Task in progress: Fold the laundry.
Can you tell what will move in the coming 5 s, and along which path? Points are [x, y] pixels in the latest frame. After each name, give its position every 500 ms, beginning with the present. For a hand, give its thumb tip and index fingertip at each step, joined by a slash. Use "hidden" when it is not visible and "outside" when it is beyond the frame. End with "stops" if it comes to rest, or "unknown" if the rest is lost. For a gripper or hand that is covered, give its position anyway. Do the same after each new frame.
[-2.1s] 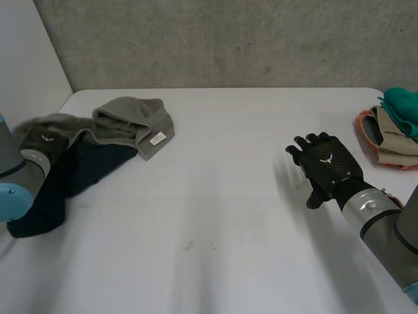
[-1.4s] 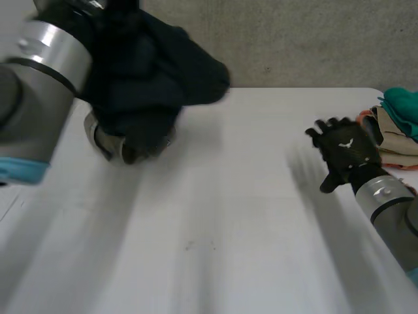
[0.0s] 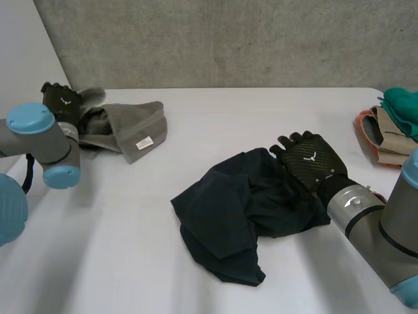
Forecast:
dark navy shorts: [247, 211] [245, 209] [244, 207] [241, 208] [239, 212] [236, 211] [236, 182] [238, 148] [238, 204] [254, 194] [247, 172]
left robot hand: [85, 116]/[81, 98] [138, 141]/[141, 118] [192, 165]/[200, 137] [203, 167]/[215, 125] [186, 152]/[201, 90] [171, 171]/[182, 139] [169, 169]/[176, 148] [181, 173]/[189, 148] [179, 259]/[188, 241] [195, 182]/[206, 160] [208, 131]/[225, 88]
right robot hand: [295, 196]/[272, 149] [304, 207]/[281, 166] [313, 219]/[290, 183] [315, 209]/[291, 170] [314, 185]/[285, 137] [273, 179]/[255, 152] [280, 171]/[268, 151] [294, 175]/[281, 152] [314, 252]/[300, 232] [319, 200]/[305, 180] [305, 145]/[293, 114]

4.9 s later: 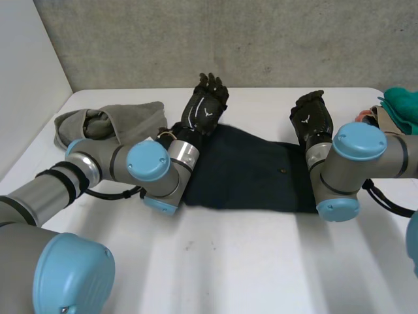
dark navy shorts: [247, 172] [247, 172] [252, 171] [253, 167] [226, 170] [225, 176] [225, 176] [225, 177] [225, 177] [226, 168] [283, 95]
left robot hand: [210, 131]/[226, 94] [196, 140]/[219, 71] [192, 163]/[209, 96] [183, 160]/[196, 92] [186, 143]/[197, 78] [196, 138]/[212, 73] [202, 153]/[228, 85] [208, 169]/[244, 97] [210, 178]/[252, 104] [209, 181]/[251, 109] [206, 178]/[247, 106]
right robot hand: [304, 145]/[292, 118] [312, 166]/[303, 117] [335, 202]/[323, 168] [308, 171]/[295, 150] [229, 163]/[218, 125] [263, 154]/[251, 94] [259, 178]/[244, 119] [255, 202]/[236, 143] [247, 216]/[231, 162] [240, 190]/[227, 160] [294, 100]/[280, 72]

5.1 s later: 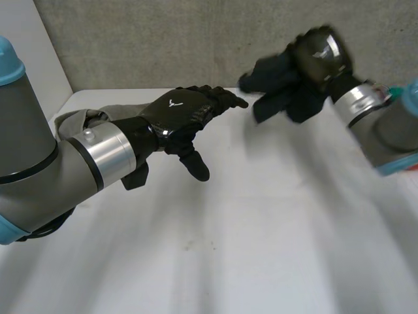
dark navy shorts: [291, 85] [376, 84] [410, 105] [410, 109] [411, 112] stops
gray towel: [114, 130] [114, 130] [114, 130] [114, 130] [114, 130] [114, 130] [114, 130] [115, 131] [191, 181] [232, 217] [235, 222]
left robot hand: [205, 178]/[247, 105] [202, 176]/[242, 103] [198, 172]/[234, 100] [202, 168]/[239, 94] [205, 176]/[244, 103] [204, 179]/[241, 106] [112, 123]/[125, 62] [103, 131]/[108, 98] [201, 172]/[217, 115] [199, 182]/[216, 121] [184, 184]/[199, 130]
right robot hand: [302, 88]/[287, 60] outside outside outside outside outside [270, 140]/[248, 78] [284, 192]/[259, 135] [316, 176]/[300, 116] [300, 192]/[281, 135] [280, 222]/[255, 170]

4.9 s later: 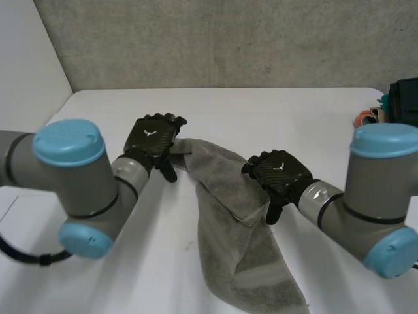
gray towel: [235, 222] [235, 222] [234, 224] [224, 220] [199, 94] [207, 136] [214, 195] [215, 195] [219, 190] [222, 188] [225, 186]
left robot hand: [173, 180]/[185, 122] [226, 201]/[254, 162] [202, 153]/[214, 131] [161, 138]/[170, 117] [122, 45]/[129, 27] [135, 141]/[141, 107] [154, 205]/[172, 151] [174, 209]/[212, 179] [184, 173]/[198, 157] [167, 171]/[178, 153] [149, 170]/[158, 149]
right robot hand: [270, 221]/[244, 170] [319, 227]/[302, 171] [313, 232]/[298, 174] [248, 216]/[240, 164] [264, 73]/[259, 43] [261, 146]/[244, 118] [267, 218]/[249, 194] [272, 217]/[254, 191] [276, 216]/[258, 191] [269, 179]/[250, 138] [263, 143]/[242, 86]

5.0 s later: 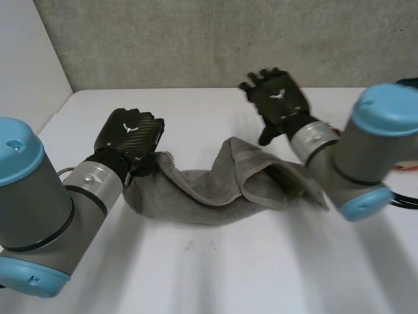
gray towel: [225, 186] [223, 184] [212, 183] [232, 190] [212, 38] [230, 128] [236, 164] [236, 164] [236, 164] [234, 179] [231, 198]
left robot hand: [149, 170]/[158, 149] [144, 168]/[154, 147] [133, 167]/[142, 145] [106, 158]/[112, 137] outside [129, 155]/[131, 133] [125, 153]/[128, 131] [118, 150]/[125, 128] [116, 150]/[122, 127] [112, 177]/[120, 153] [107, 210]/[118, 186]
right robot hand: [263, 143]/[242, 86] [280, 188]/[257, 143] [242, 173]/[228, 152] [349, 169]/[334, 149] [367, 7]/[361, 0] [340, 136]/[324, 100] [326, 200]/[308, 155] [321, 221]/[306, 180] [319, 225]/[308, 190] [331, 226]/[317, 198] [347, 228]/[329, 207]

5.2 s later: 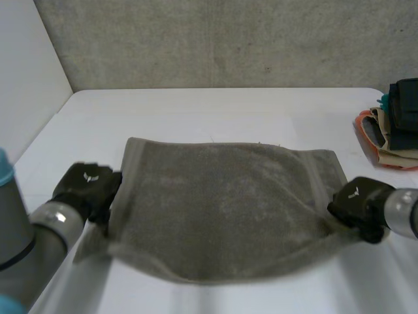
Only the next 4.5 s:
gray towel: [230, 206] [228, 176] [212, 183] [219, 177] [231, 178] [223, 122] [213, 66] [221, 169] [230, 200] [235, 195]
left robot hand: [104, 224]/[117, 199] [126, 128]/[134, 98] [167, 255]/[185, 215] [155, 230]/[168, 202] [128, 196]/[138, 171] [118, 195]/[130, 171] outside [110, 177]/[120, 155] [111, 188]/[124, 157] [123, 177]/[136, 125]
right robot hand: [353, 229]/[333, 211] [339, 117]/[326, 95] [325, 169]/[310, 147] [334, 183]/[317, 159] [352, 192]/[332, 171] [359, 124]/[344, 110] [345, 70]/[335, 57] [332, 174]/[317, 153] [347, 173]/[333, 150] [337, 150]/[326, 104]

